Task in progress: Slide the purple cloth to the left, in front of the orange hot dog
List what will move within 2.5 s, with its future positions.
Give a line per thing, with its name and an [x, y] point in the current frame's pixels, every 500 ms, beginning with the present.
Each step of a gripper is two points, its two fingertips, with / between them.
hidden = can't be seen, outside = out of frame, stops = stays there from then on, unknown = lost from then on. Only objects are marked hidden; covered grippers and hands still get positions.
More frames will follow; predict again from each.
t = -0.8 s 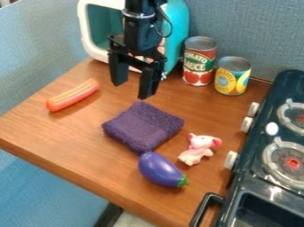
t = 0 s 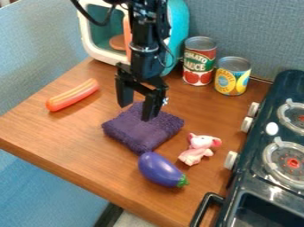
purple cloth: [143, 127] [139, 129] [136, 131] [106, 134] [69, 132] [69, 132]
black robot gripper: [125, 106]/[148, 119] [120, 114]/[143, 127] [115, 123]/[139, 135] [84, 127]/[109, 140] [44, 125]/[72, 136] [43, 124]/[70, 136]

